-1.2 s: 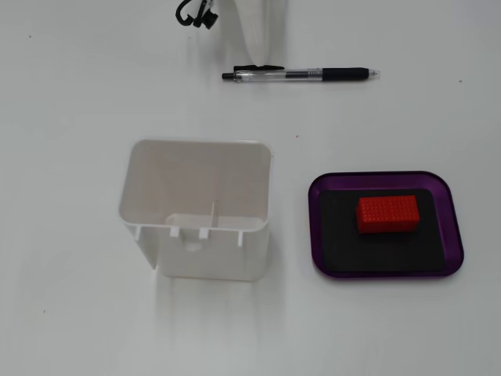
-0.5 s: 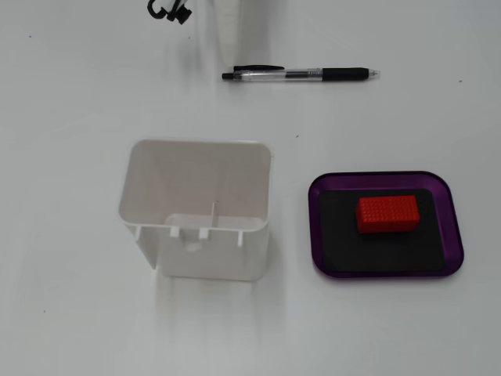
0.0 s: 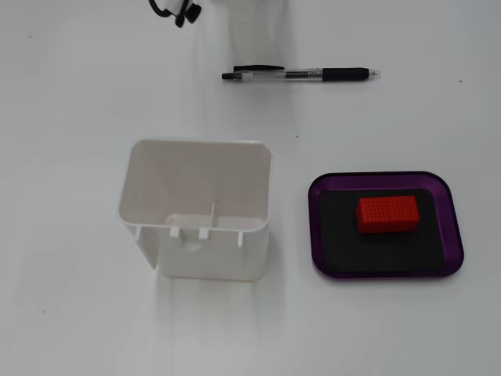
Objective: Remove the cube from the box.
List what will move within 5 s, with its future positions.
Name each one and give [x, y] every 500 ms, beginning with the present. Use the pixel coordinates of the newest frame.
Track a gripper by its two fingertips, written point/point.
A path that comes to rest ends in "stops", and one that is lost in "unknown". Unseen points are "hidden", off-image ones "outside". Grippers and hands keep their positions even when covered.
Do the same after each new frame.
red block: [387, 214] [387, 214] [387, 214] [387, 214] [387, 214] [387, 214] [387, 213] [385, 210] [386, 210] [397, 192] [403, 152]
white robot gripper: [247, 76]/[250, 69] [339, 142]/[337, 132] [364, 185]/[362, 165] [379, 234]/[377, 187] [403, 247]/[402, 196] [412, 235]/[411, 197] [399, 228]/[401, 197] [383, 225]/[386, 197] [375, 225]/[379, 198] [386, 207]/[390, 181] [391, 166]/[395, 143]

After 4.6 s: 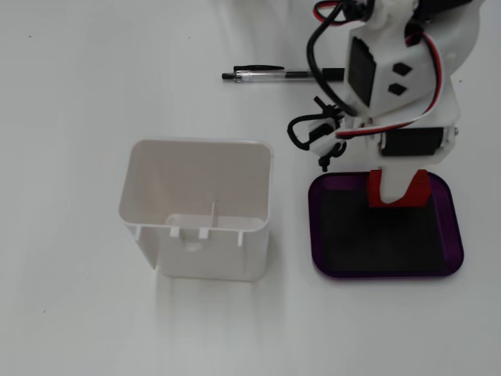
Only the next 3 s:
red block: [399, 187] [404, 143] [382, 132] [360, 121] [337, 110] stops
white robot gripper: [388, 202]/[393, 177] [391, 157]/[395, 134] [366, 137]/[371, 113] [341, 118]/[347, 93] [315, 99]/[323, 72] [290, 24]/[290, 16] [274, 62]/[274, 55]

